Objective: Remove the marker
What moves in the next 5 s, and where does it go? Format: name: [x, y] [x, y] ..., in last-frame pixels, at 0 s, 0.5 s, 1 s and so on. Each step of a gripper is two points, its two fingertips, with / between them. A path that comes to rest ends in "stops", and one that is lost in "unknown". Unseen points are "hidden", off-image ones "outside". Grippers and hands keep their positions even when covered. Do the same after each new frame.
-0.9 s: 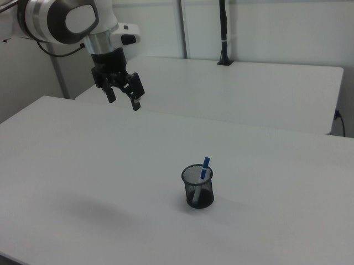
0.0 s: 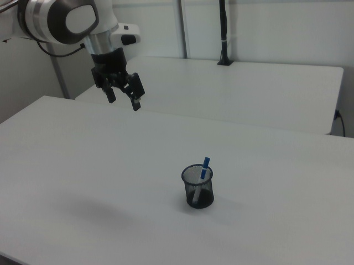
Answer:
blue and white marker: [201, 181] [201, 181] [201, 181] [201, 181] [202, 181] [200, 178] [187, 156] [173, 135] [156, 144] [147, 160] [145, 166]
black mesh pen cup: [198, 187] [198, 187] [198, 187] [198, 187] [198, 187] [199, 187] [201, 188] [204, 190] stops
gripper: [137, 109]/[115, 102] [150, 110]/[123, 107] [192, 123]/[164, 121] [217, 143]/[192, 138] [222, 159]/[205, 155] [216, 165]/[210, 164] [215, 157]/[211, 156] [195, 107]/[190, 105] [164, 124]/[160, 123] [159, 148]/[155, 147] [163, 158]/[157, 156]

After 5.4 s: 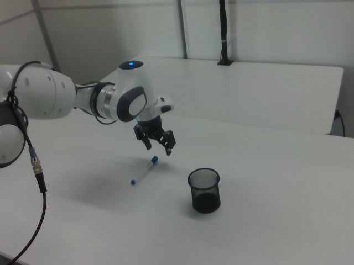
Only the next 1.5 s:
gripper: [169, 153]/[151, 148] [160, 118]/[138, 112] [138, 96]/[118, 87] [129, 101]/[110, 90]

